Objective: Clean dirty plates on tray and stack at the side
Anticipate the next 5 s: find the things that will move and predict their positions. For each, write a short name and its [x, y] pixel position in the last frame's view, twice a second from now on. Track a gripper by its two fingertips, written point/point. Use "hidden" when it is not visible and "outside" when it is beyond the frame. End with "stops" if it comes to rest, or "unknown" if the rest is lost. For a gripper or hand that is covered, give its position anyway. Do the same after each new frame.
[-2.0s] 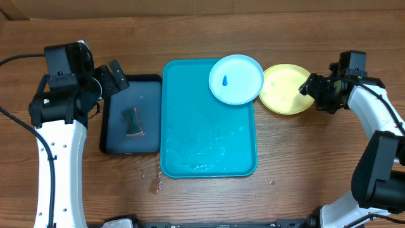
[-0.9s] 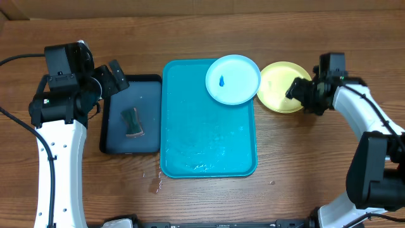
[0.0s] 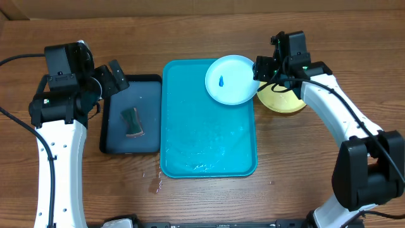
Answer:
light blue plate: [232, 79] [232, 79] [232, 79] [229, 83] [213, 91] [198, 99] [196, 103] stops
robot's right gripper: [254, 69]/[273, 71] [255, 77]/[268, 79] [256, 80]/[266, 81] [259, 84]/[259, 84] [244, 89]/[244, 89] [227, 106]/[228, 106] [225, 109]/[225, 109] [223, 113]/[223, 113] [221, 113]/[223, 113] [218, 112]/[223, 114] [223, 108]/[225, 108]

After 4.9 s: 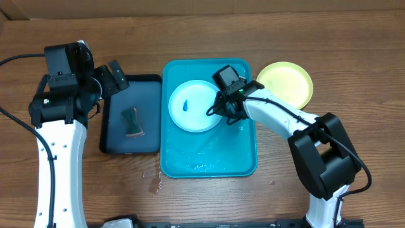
robot's left gripper: [89, 88]/[121, 73] [89, 88]/[121, 73] [89, 88]/[121, 73] [90, 88]/[122, 73] [112, 115]/[119, 112] [117, 121]/[124, 118] [126, 124]/[132, 121] [133, 124]/[133, 124] [125, 120]/[125, 120] [122, 120]/[127, 118] [126, 119]/[126, 119]

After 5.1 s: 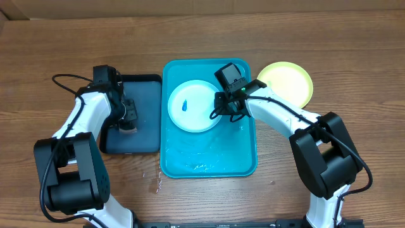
green scouring sponge: [127, 119] [127, 117] [127, 117] [128, 117] [128, 117] [128, 117] [127, 116] [121, 104] [118, 97] [121, 97] [124, 96]
robot's left gripper: [127, 120]/[127, 120] [122, 116]/[130, 114] [124, 117]/[130, 115] [125, 119]/[131, 117] [125, 119]/[131, 118] [126, 119]/[130, 118] [128, 121]/[128, 121] [118, 102]/[118, 102] [117, 100]/[117, 100] [116, 99]/[116, 99] [119, 96]/[120, 96]

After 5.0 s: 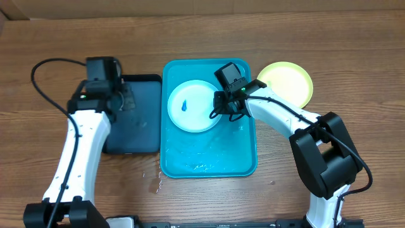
green scouring sponge: [124, 96] [180, 91] [185, 101] [186, 106] [186, 110] [187, 101] [185, 108] [194, 108] [194, 102] [183, 107] [194, 110]
robot's left gripper: [119, 96]/[120, 96] [177, 93]/[177, 93] [182, 102]/[182, 102] [181, 111]/[181, 111] [189, 113]/[190, 113] [185, 99]/[186, 99] [182, 111]/[182, 111] [201, 114]/[201, 114] [191, 102]/[191, 102] [181, 111]/[181, 111] [199, 111]/[199, 111]

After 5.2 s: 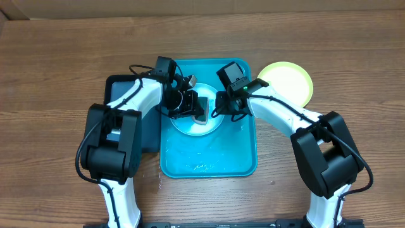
light blue plate: [197, 109] [194, 109] [195, 109] [197, 108] [197, 108] [196, 105] [195, 105] [195, 110] [194, 117] stops
green scouring sponge: [201, 111] [190, 98] [185, 108] [186, 110] [189, 109] [192, 101] [193, 95] [190, 106] [186, 119] stops
robot's left gripper: [202, 112]/[202, 112] [189, 100]/[190, 100] [181, 114]/[181, 114] [186, 113]/[186, 113] [190, 111]/[190, 111] [193, 104]/[193, 104] [193, 93]/[193, 93] [189, 106]/[189, 106] [186, 123]/[186, 123] stops

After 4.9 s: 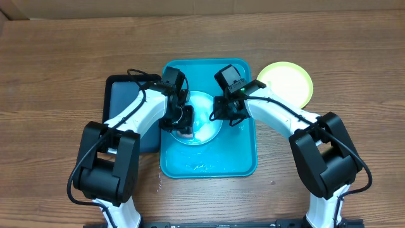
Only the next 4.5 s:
green scouring sponge: [185, 124] [192, 108] [192, 108] [191, 107] [185, 114] [193, 112] [199, 104] [188, 106] [188, 109] [194, 103]
robot's left gripper: [186, 127]/[186, 127] [192, 110]/[192, 110] [194, 102]/[194, 102] [192, 110]/[192, 110] [184, 118]/[185, 118] [193, 115]/[193, 115] [204, 107]/[205, 107] [186, 106]/[186, 106] [187, 116]/[187, 116] [198, 108]/[198, 108]

